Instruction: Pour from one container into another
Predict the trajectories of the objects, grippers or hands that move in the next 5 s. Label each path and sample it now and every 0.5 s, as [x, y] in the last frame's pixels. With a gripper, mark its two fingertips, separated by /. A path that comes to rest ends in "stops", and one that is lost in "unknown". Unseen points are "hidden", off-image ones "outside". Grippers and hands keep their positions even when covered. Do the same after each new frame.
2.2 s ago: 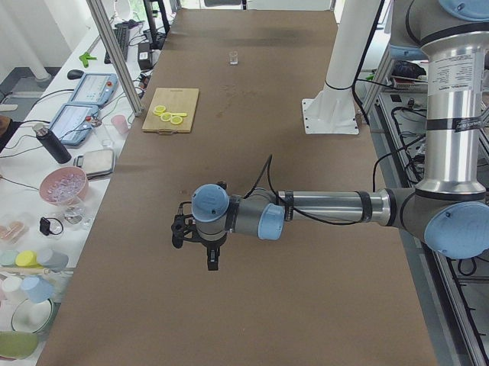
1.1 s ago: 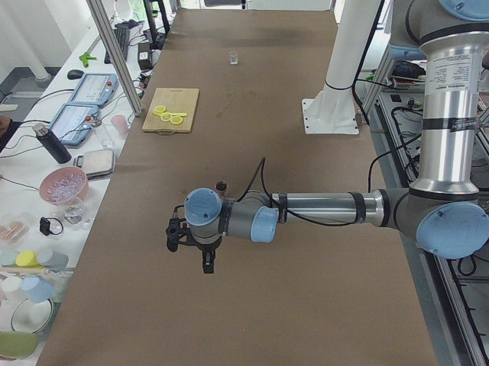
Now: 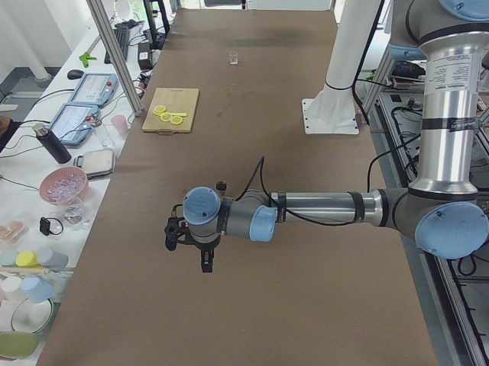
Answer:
robot's left gripper: [209, 266]/[210, 238] [209, 266]/[210, 238] [206, 265]/[208, 238] [201, 264]/[202, 237] [200, 264]/[202, 237] [200, 264]/[202, 237] [199, 262]/[201, 235] [199, 251]/[198, 225] [203, 215]/[199, 192] [220, 178]/[216, 158] [232, 165]/[227, 146]
robot's right gripper: [245, 12]/[245, 5] [245, 12]/[244, 5] [245, 12]/[244, 5] [241, 10]/[240, 4] [233, 7]/[230, 1] [227, 7]/[221, 3] [229, 11]/[219, 7] [236, 14]/[223, 14] [242, 21]/[229, 24] stops

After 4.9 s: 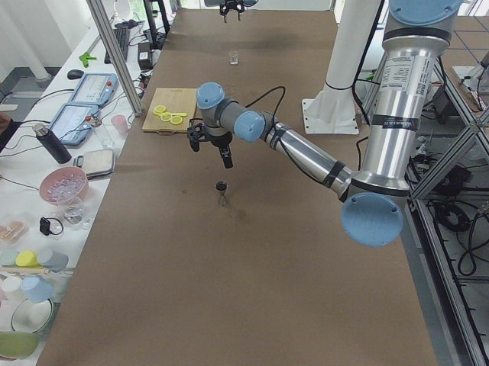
robot's left gripper: [231, 166]/[226, 147] [245, 160]/[240, 142] [261, 160]/[258, 142] [265, 160]/[261, 144] [270, 160]/[264, 145] [273, 169]/[266, 153] [265, 173]/[259, 157] [257, 180]/[250, 164] [250, 186]/[245, 169] [245, 190]/[241, 174] [244, 195]/[241, 179]
robot's right gripper: [240, 23]/[228, 25] [241, 25]/[229, 25] [248, 28]/[235, 27] [251, 33]/[238, 32] [250, 37]/[236, 36] [245, 42]/[232, 41] [243, 45]/[229, 44] [242, 45]/[229, 45] [241, 45]/[228, 45] [243, 45]/[229, 45] [247, 46]/[233, 47]

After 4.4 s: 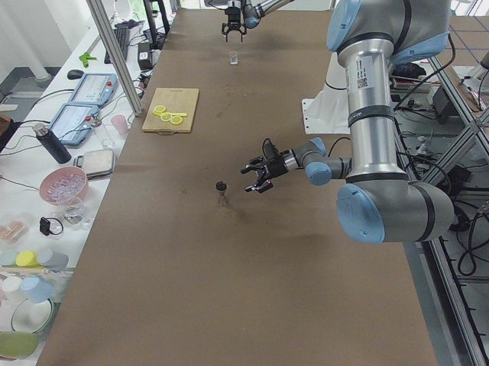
steel jigger: [222, 194] [222, 194] [222, 194] [222, 194] [222, 194] [222, 194] [222, 194] [222, 194] [221, 192] [217, 172] [211, 146]
robot's left gripper: [246, 190]/[242, 174] [244, 194]/[241, 178] [240, 200]/[236, 184] [231, 201]/[227, 186] [227, 203]/[222, 188] [221, 202]/[217, 188] [219, 205]/[215, 193] [218, 203]/[215, 193] [216, 198]/[215, 195] [208, 185]/[207, 181] [202, 159]/[202, 156]
robot's right gripper: [242, 45]/[228, 45] [246, 46]/[233, 46] [246, 49]/[233, 50] [244, 52]/[230, 53] [242, 54]/[229, 55] [243, 55]/[229, 55] [241, 55]/[228, 55] [240, 57]/[226, 57] [241, 58]/[227, 58] [242, 60]/[229, 60] [243, 61]/[230, 62]

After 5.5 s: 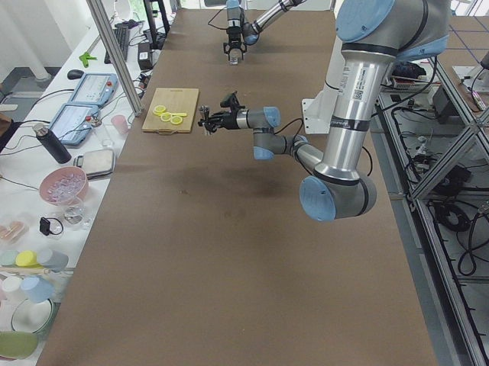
steel jigger: [206, 120] [214, 106] [223, 93] [228, 89] [233, 85] [235, 80] [238, 76] stops
small clear glass cup: [233, 58] [234, 58] [235, 57] [235, 57] [235, 57] [233, 56] [232, 54] [223, 50] [216, 45] [218, 46] [220, 47]
robot's left gripper: [200, 122]/[202, 120] [209, 104]/[211, 102] [219, 95]/[222, 93] [223, 92]/[226, 90] [230, 86]/[233, 84] [234, 79]/[237, 78] stops
robot's right gripper: [243, 62]/[231, 63] [242, 63]/[232, 63] [242, 63]/[233, 64] [241, 63]/[233, 64] [240, 63]/[233, 64] [239, 62]/[232, 63] [235, 61]/[227, 61] [227, 59]/[219, 58] [220, 53]/[212, 52] [222, 54]/[213, 52] [225, 55]/[217, 53]

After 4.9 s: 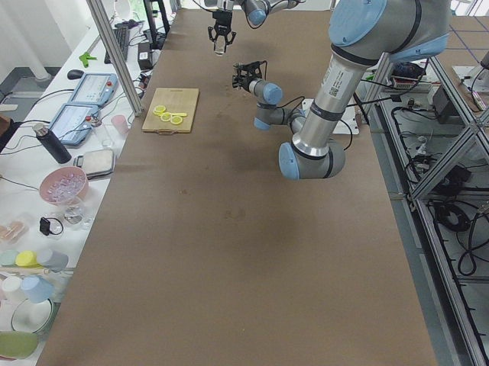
small clear glass cup: [220, 47] [221, 47] [221, 47] [222, 47] [224, 48] [227, 48] [230, 49] [233, 47] [236, 47] [240, 47] [241, 48]
robot's right gripper: [225, 55]/[216, 53] [226, 54]/[217, 53] [227, 56]/[218, 54] [227, 56]/[218, 55] [230, 54]/[220, 53] [233, 54]/[223, 54] [236, 55]/[227, 56] [239, 54]/[230, 54] [244, 53]/[235, 54] stops

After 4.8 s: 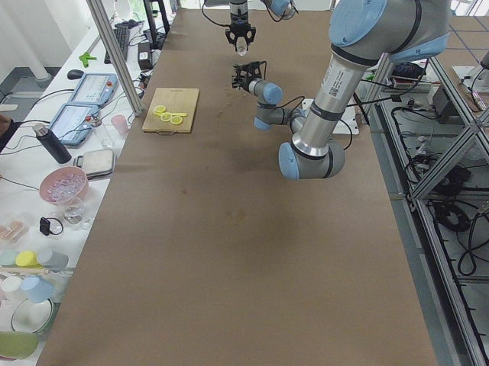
small clear glass cup: [241, 47] [239, 48] [237, 49] [235, 50] [236, 51] [238, 51] [237, 53] [236, 55] [234, 57] stops
robot's right gripper: [248, 53]/[238, 54] [245, 53]/[236, 54] [241, 56]/[232, 57] [241, 56]/[232, 57] [242, 55]/[233, 56] [244, 54]/[235, 56] [244, 55]/[235, 57] [242, 56]/[232, 58] stops

